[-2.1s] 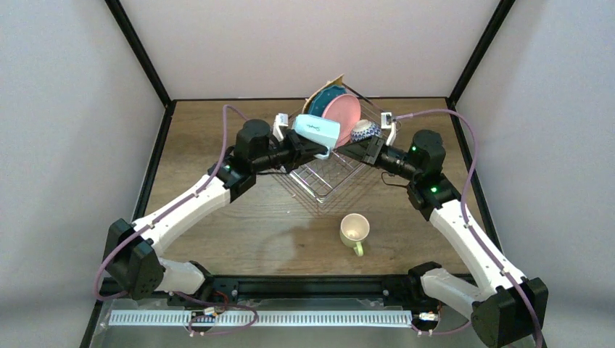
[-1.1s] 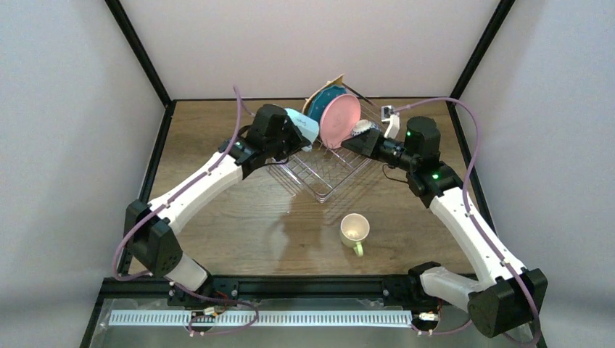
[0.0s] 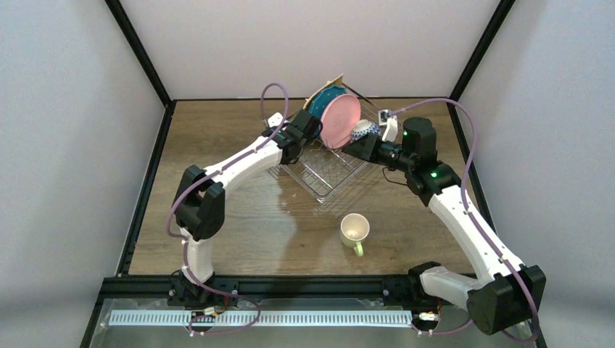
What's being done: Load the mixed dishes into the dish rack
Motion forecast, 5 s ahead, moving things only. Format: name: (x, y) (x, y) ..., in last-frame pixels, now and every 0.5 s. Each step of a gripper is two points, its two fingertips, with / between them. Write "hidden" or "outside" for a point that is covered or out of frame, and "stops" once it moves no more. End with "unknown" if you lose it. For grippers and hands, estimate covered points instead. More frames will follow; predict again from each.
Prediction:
left gripper: (302, 144)/(298, 148) (298, 147)/(294, 151) (294, 149)/(290, 153) (292, 150)/(288, 153) (291, 149)/(288, 153) stops

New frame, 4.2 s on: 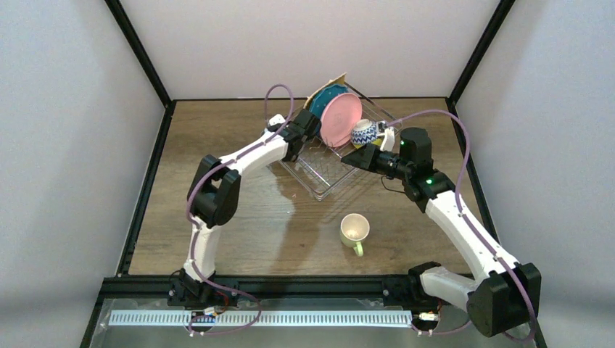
left gripper: (293, 146)/(283, 154) (293, 146)/(283, 154) (294, 147)/(284, 154) (296, 149)/(286, 156) (298, 161)/(291, 168) (310, 190)/(306, 199) (333, 209)/(328, 217) (350, 221)/(343, 228) (354, 223)/(345, 228) (352, 225)/(347, 227) (354, 222)/(349, 224)
right gripper: (341, 160)/(343, 162) (342, 159)/(344, 162) (343, 159)/(345, 162) (346, 159)/(347, 163) (353, 162)/(354, 166) (366, 170)/(368, 173) (381, 180)/(382, 183) (390, 190)/(391, 194) (388, 206)/(390, 209) (381, 220)/(384, 223) (376, 225)/(378, 229)

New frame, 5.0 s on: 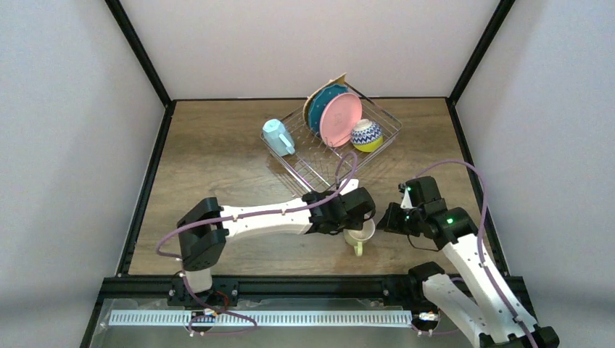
light green mug: (359, 232) (358, 232) (355, 231) (353, 228) (355, 216) (355, 190) (352, 174) (347, 169) (343, 165) stops
left gripper: (354, 222)/(349, 224) (352, 222)/(347, 224) (350, 220)/(345, 222) (351, 212)/(343, 217) (348, 201)/(341, 209) (337, 184)/(332, 192) (335, 176)/(329, 184) (340, 177)/(334, 185) (344, 178)/(338, 187) (350, 179)/(345, 187) (356, 181)/(351, 188)
right gripper: (376, 225)/(378, 229) (369, 224)/(372, 227) (362, 225)/(367, 228) (362, 227)/(366, 230) (363, 218)/(367, 221) (362, 192)/(366, 196) (360, 178)/(363, 182) (358, 175)/(361, 180) stops

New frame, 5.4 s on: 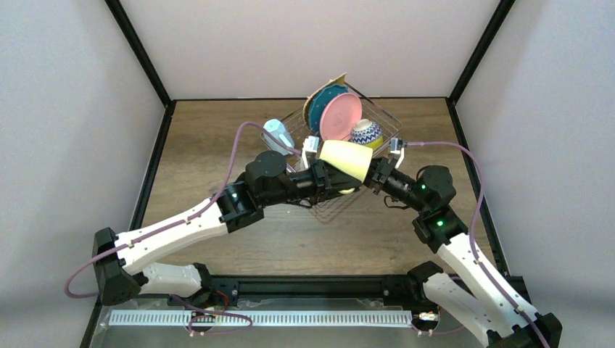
light green mug: (345, 162) (347, 162) (333, 159) (312, 146) hidden hidden hidden hidden (312, 173) stops
left gripper: (361, 182)/(356, 188) (362, 184)/(358, 189) (348, 180)/(345, 184) (329, 165)/(326, 169) (323, 164)/(320, 168) (322, 171)/(318, 174) (323, 175)/(319, 178) (323, 178)/(319, 181) (322, 179)/(318, 182) (321, 179)/(316, 183) (320, 178)/(313, 184)
right gripper: (357, 171)/(357, 177) (356, 172)/(357, 177) (348, 175)/(350, 179) (343, 169)/(344, 172) (344, 160)/(346, 163) (347, 156)/(349, 159) stops

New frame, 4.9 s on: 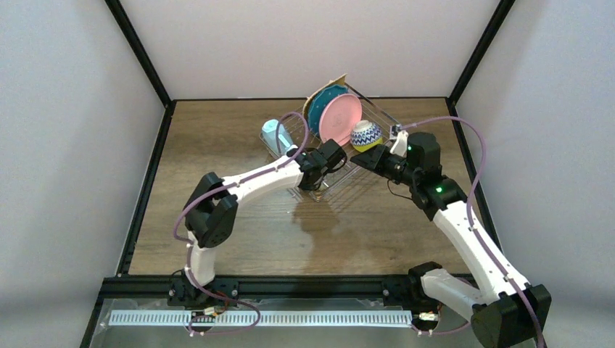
light blue mug: (278, 137) (278, 137) (278, 137) (278, 137) (278, 137) (278, 137) (275, 132) (273, 122) stops
light green mug: (310, 173) (310, 172) (309, 172) (309, 172) (309, 172) (309, 172) (302, 167) (288, 161) (281, 162) (274, 163) (274, 163)
wire dish rack: (332, 147) (332, 147) (332, 147) (332, 147) (332, 147) (332, 147) (328, 145) (323, 143) (322, 146) (320, 150) (319, 151)
left gripper: (320, 179)/(313, 184) (322, 172)/(312, 178) (299, 161)/(292, 169) (283, 152)/(277, 161) (283, 146)/(276, 156) (283, 146)/(276, 156) (280, 150)/(274, 158) (271, 156)/(267, 162) (264, 156)/(260, 163) stops
right gripper: (350, 158)/(352, 162) (350, 155)/(352, 158) (362, 132)/(364, 136) (372, 112)/(374, 117) (375, 103)/(376, 109) (370, 100)/(371, 106) (369, 106)/(370, 112) (372, 117)/(373, 123) (373, 136)/(374, 142) (370, 156)/(371, 162) (371, 156)/(371, 162)

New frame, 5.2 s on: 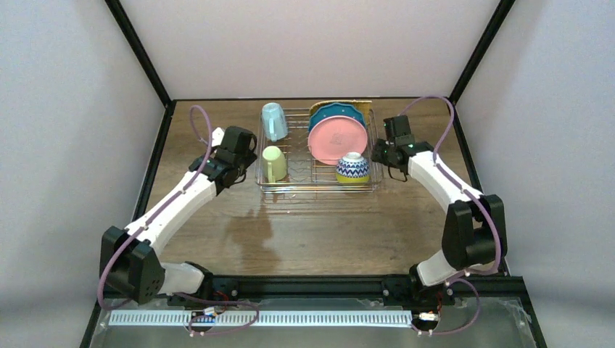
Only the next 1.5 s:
left gripper: (258, 155)/(253, 162) (241, 137)/(234, 145) (232, 144)/(224, 149) (223, 150)/(213, 152)
right gripper: (371, 153)/(372, 159) (379, 133)/(381, 138) (388, 135)/(391, 140) (398, 137)/(401, 142)

